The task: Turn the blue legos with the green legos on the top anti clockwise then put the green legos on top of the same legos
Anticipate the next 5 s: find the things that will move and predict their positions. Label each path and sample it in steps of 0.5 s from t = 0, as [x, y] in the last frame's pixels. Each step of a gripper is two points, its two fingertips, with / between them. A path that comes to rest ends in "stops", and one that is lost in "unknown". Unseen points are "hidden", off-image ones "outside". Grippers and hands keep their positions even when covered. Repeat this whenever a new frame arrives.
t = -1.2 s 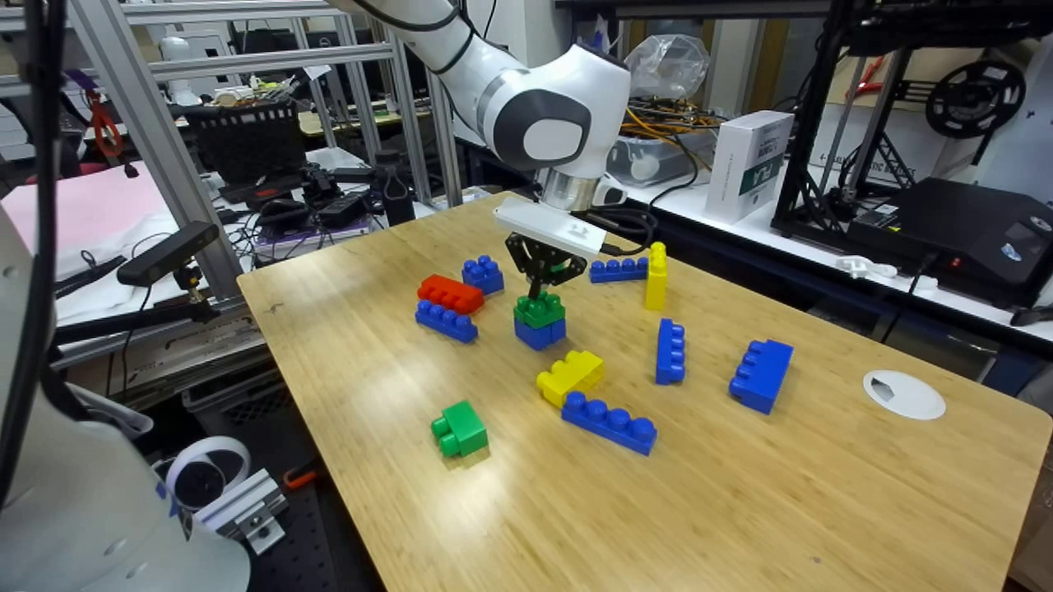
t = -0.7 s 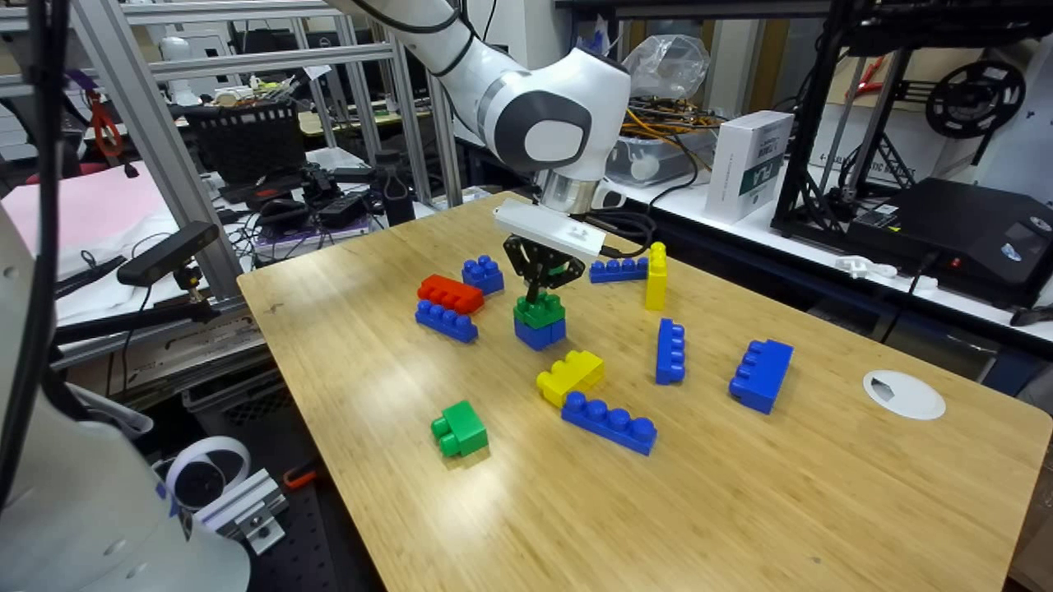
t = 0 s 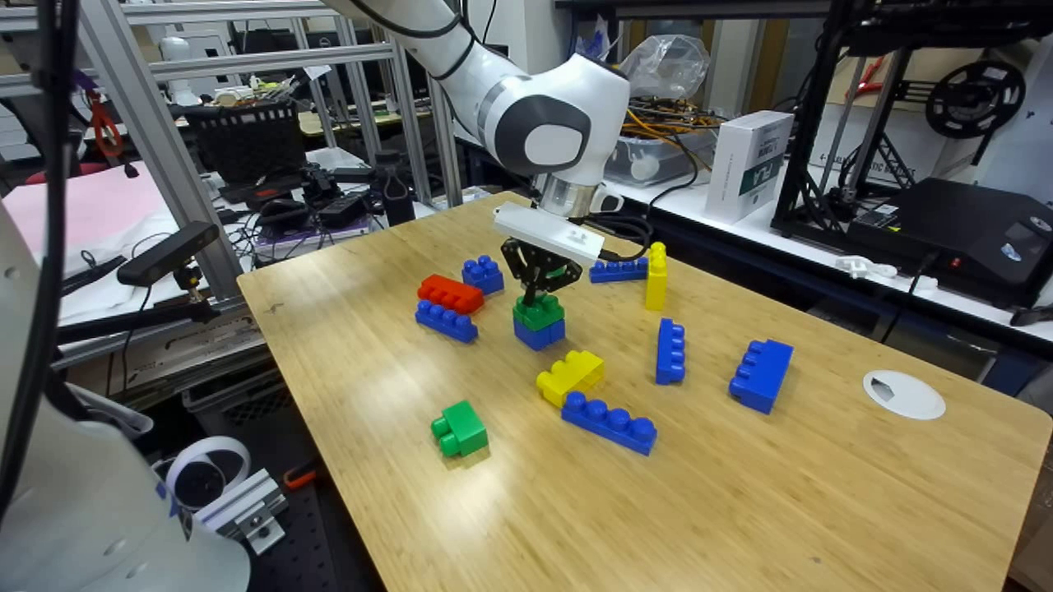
gripper: [528, 303]/[527, 303] [528, 304]/[528, 304] [538, 306]/[537, 305] [546, 293]/[546, 293] [554, 282]/[554, 282] [554, 281]/[554, 281] [554, 281]/[554, 281] [558, 280]/[557, 280] [566, 283]/[566, 283] [558, 288]/[557, 287] [553, 299]/[552, 298]

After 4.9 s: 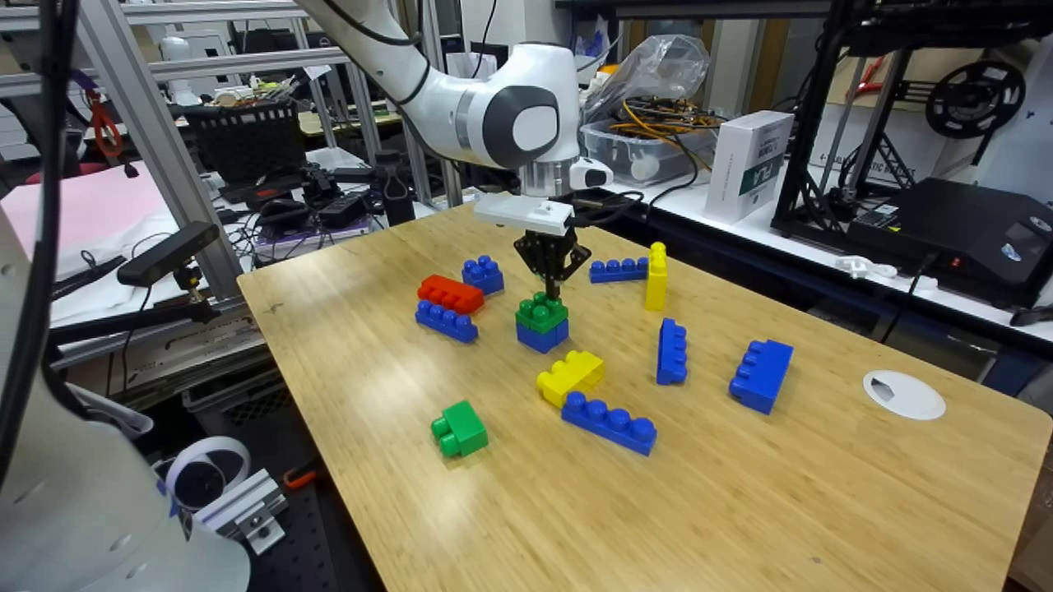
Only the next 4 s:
gripper: [553, 297]/[553, 296] [554, 300]/[553, 300] [554, 300]/[554, 300] [556, 301]/[556, 301] [555, 296]/[554, 296] [546, 268]/[545, 268] [533, 249]/[533, 249] [530, 244]/[509, 238] [530, 249]/[488, 236]

